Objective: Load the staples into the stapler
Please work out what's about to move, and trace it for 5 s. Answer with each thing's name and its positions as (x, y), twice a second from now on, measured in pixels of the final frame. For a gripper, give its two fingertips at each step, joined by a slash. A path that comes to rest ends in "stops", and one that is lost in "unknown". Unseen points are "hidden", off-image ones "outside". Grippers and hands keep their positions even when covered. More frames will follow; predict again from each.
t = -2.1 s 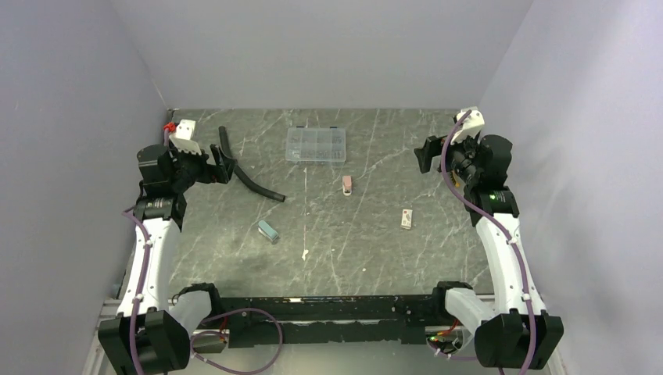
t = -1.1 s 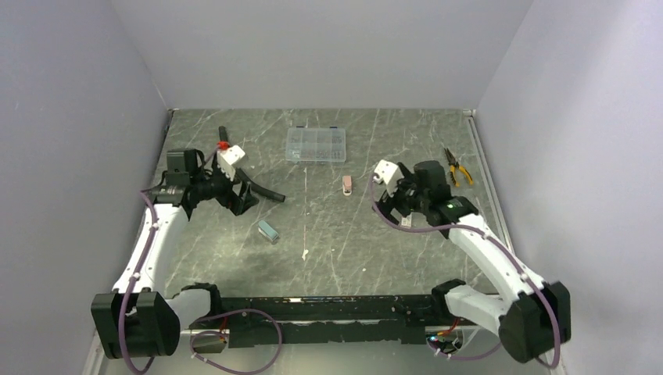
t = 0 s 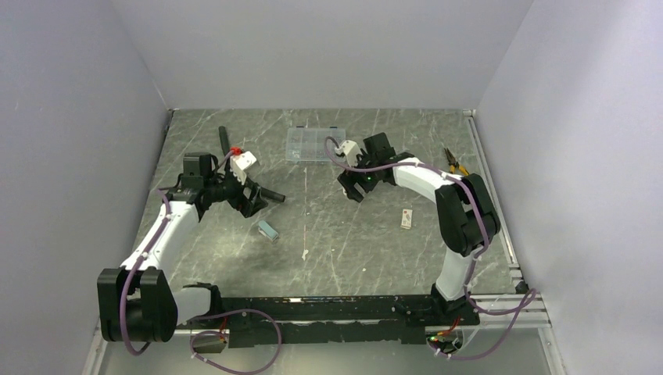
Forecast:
pink stapler: (347, 184) hidden hidden (338, 188) (338, 187) hidden (330, 184) (325, 184) hidden hidden (329, 191)
robot's left gripper: (251, 184)/(267, 203) (251, 184)/(267, 203) (250, 184)/(267, 203) (250, 185)/(266, 204) (250, 185)/(266, 204) (251, 186)/(266, 204) (293, 179)/(299, 199) (316, 180)/(318, 186) (321, 189)/(321, 192) (321, 192)/(321, 192) (320, 195)/(320, 195)
robot's right gripper: (349, 197)/(361, 179) (332, 204)/(343, 192) (327, 204)/(336, 187) (339, 190)/(338, 169) (342, 193)/(338, 179) (337, 189)/(335, 184) (328, 185)/(328, 179) (322, 194)/(323, 188) (323, 193)/(324, 187) (326, 193)/(327, 187) (330, 196)/(331, 189)

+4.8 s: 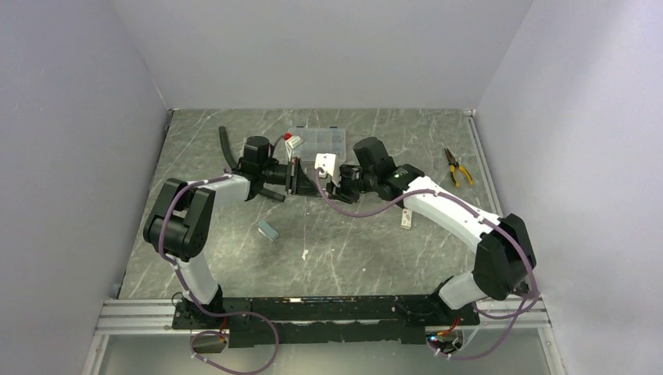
pink stapler: (328, 190) (330, 193) (336, 193) (335, 199) (335, 205) (337, 206) (340, 205) stops
robot's left gripper: (321, 194)/(321, 194) (319, 193)/(319, 193) (319, 193)/(319, 193) (320, 196)/(320, 196) (321, 203)/(321, 203) (312, 200)/(316, 198) (304, 193)/(313, 194) (297, 186)/(307, 193) (273, 194)/(281, 208) (262, 210)/(260, 232) (273, 225)/(272, 232)
robot's right gripper: (329, 195)/(330, 189) (336, 195)/(337, 188) (345, 196)/(346, 189) (345, 200)/(346, 193) (344, 209)/(346, 203) (350, 209)/(352, 203) (351, 209)/(353, 203) (353, 210)/(356, 199) (356, 205)/(362, 186) stops

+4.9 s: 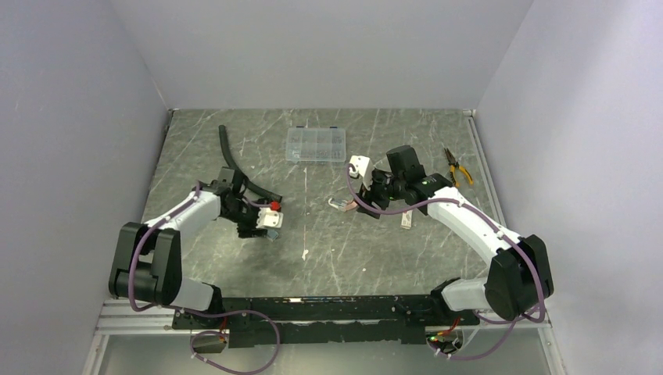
blue stapler: (268, 231) (292, 236) (310, 239) (309, 240) (309, 240) (309, 240) (309, 240) (312, 224) (316, 210) stops
robot's left gripper: (268, 218)/(265, 235) (301, 231)/(301, 238) (306, 219)/(308, 245) (262, 207)/(270, 233) (250, 209)/(258, 233) (253, 208)/(261, 233) (258, 203)/(265, 228) (267, 203)/(272, 227) (306, 200)/(307, 223) (317, 208)/(316, 228) (318, 216)/(318, 219)
robot's right gripper: (358, 209)/(364, 190) (357, 207)/(363, 188) (348, 205)/(354, 186) (309, 238)/(315, 216) (301, 237)/(306, 220) (301, 239)/(303, 228) (301, 240)/(305, 227) (307, 231)/(308, 225) (312, 214)/(312, 208) stops

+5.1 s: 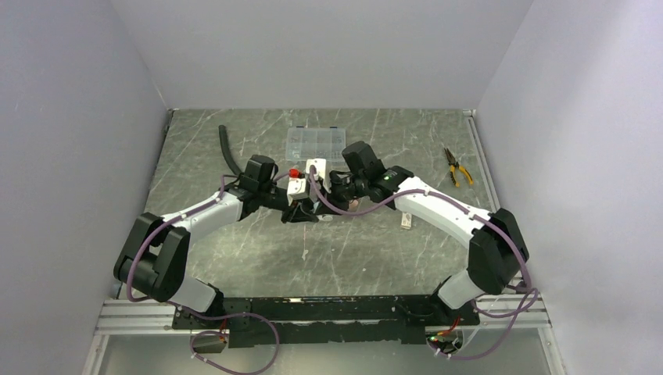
blue stapler: (321, 212) (323, 208) (325, 209) (328, 218) (330, 227) (329, 229) (325, 228) stops
white staple box: (406, 219) (406, 219) (406, 219) (406, 219) (406, 219) (406, 219) (406, 219) (406, 219) (405, 219) (401, 217) (394, 211)
robot's left gripper: (319, 214)/(318, 218) (314, 207)/(314, 214) (309, 211)/(309, 217) (313, 217)/(313, 223) (318, 225)/(317, 231) (318, 227)/(317, 235) (318, 222)/(315, 247) (315, 202)/(314, 231) (313, 199)/(313, 228) (310, 196)/(312, 224) (303, 192)/(308, 218)
robot's right gripper: (316, 210)/(317, 204) (334, 208)/(334, 201) (342, 218)/(343, 207) (348, 219)/(350, 208) (360, 211)/(363, 201) (364, 210)/(368, 200) (379, 211)/(390, 196) (401, 222)/(421, 210) (398, 224)/(415, 217) (390, 225)/(400, 219) (392, 223)/(401, 216)

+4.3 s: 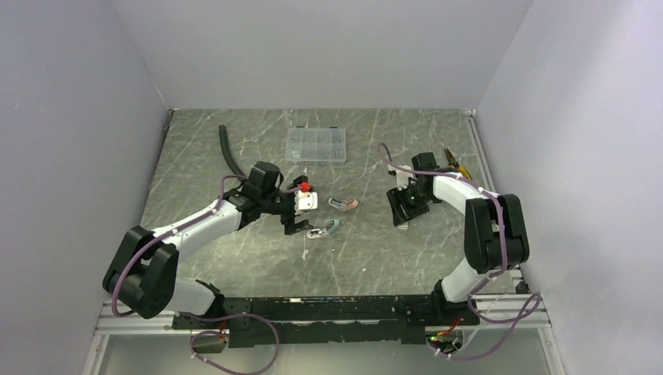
white staple box: (403, 219) (397, 213) (390, 207) (384, 202) (376, 200) stops
robot's left gripper: (312, 198)/(313, 227) (306, 194)/(309, 221) (294, 171)/(306, 193) (319, 174)/(330, 183) (351, 193)/(359, 192) (360, 194)/(365, 192) (363, 193)/(366, 192) (366, 194)/(367, 194) (367, 195)/(368, 194) (363, 195)/(364, 195) (361, 194)/(363, 193)
robot's right gripper: (394, 224)/(407, 219) (391, 223)/(400, 216) (392, 222)/(397, 218) (381, 206)/(385, 199) (371, 200)/(375, 193) (369, 203)/(372, 196) (368, 203)/(372, 196) (370, 204)/(374, 197) (372, 206)/(375, 198) stops

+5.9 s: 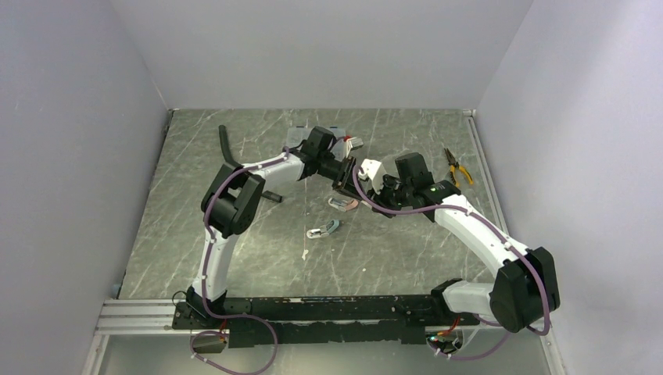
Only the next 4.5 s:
white staple box: (372, 204) (373, 205) hidden hidden (387, 213) stops
robot's left gripper: (365, 200)/(367, 199) (371, 201)/(371, 201) (379, 208)/(379, 208) (380, 209)/(380, 209) (381, 208)/(381, 208) (379, 206)/(379, 206) (378, 205)/(378, 205) (374, 203)/(374, 203) (373, 201)/(376, 201) (369, 194)/(378, 196)
robot's right gripper: (374, 208)/(377, 201) (378, 209)/(382, 203) (387, 217)/(391, 210) (388, 217)/(392, 211) (390, 217)/(394, 211) (394, 221)/(399, 214) (396, 221)/(401, 214) (399, 224)/(404, 216) (401, 229)/(407, 218) (404, 226)/(412, 213)

